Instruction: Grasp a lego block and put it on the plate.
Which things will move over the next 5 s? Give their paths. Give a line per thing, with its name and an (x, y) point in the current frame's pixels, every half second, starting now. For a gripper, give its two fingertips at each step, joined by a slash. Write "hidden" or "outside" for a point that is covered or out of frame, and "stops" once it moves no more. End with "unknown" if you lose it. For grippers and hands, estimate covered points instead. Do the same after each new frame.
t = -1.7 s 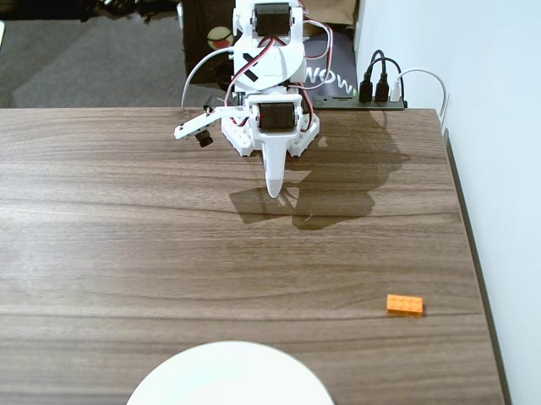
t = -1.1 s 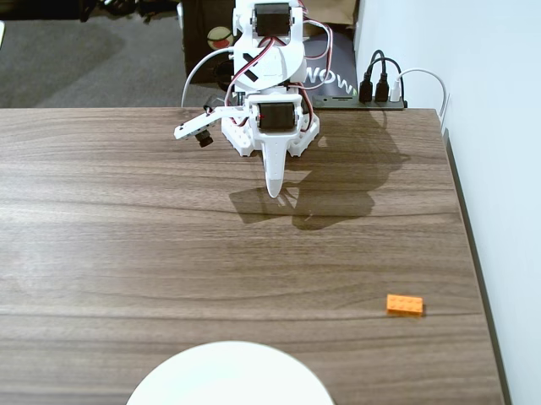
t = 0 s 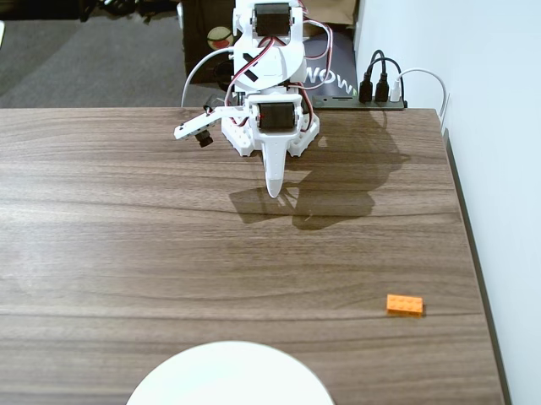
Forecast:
gripper: (273, 196)/(273, 196) (273, 196)/(273, 196) (274, 196)/(274, 196) (273, 199)/(273, 199) (274, 187)/(274, 187) (277, 186)/(277, 186) (284, 191)/(284, 191) (288, 196)/(288, 197) (317, 217)/(318, 217) (330, 233)/(331, 233) (351, 232)/(351, 232)

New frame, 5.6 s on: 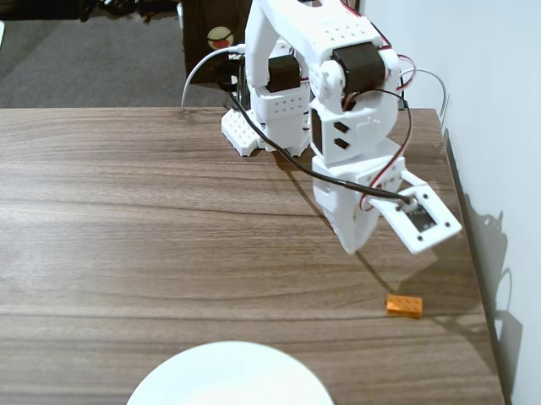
gripper: (352, 252)/(353, 252) (358, 279)/(359, 278) (362, 280)/(362, 280) (368, 281)/(369, 281) (375, 280)/(375, 279) (372, 277)/(372, 277) (369, 282)/(369, 281) (375, 297)/(388, 256) (384, 309)/(386, 261) (393, 314)/(393, 264) (394, 316)/(394, 274)

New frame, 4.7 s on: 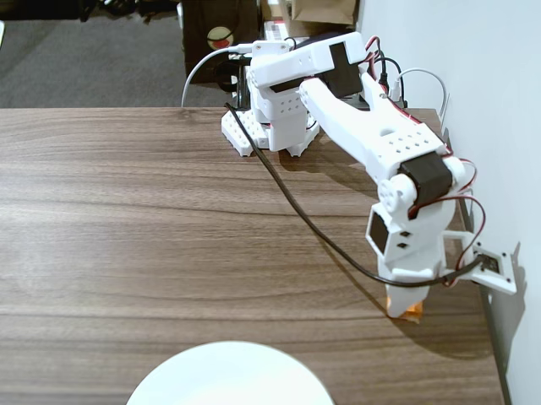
orange lego block: (405, 305) (405, 305) (405, 306) (408, 307) (408, 306) (370, 296) (254, 313) (216, 337) (221, 359) (222, 381) (222, 386)
gripper: (394, 314)/(394, 264) (393, 317)/(394, 280) (394, 317)/(395, 298) (398, 315)/(399, 305) (398, 315)/(401, 306) (356, 304)/(363, 297) (241, 317)/(254, 315) (204, 340)/(218, 340) (210, 361)/(224, 360) (211, 359)/(241, 356) (213, 281)/(234, 282)

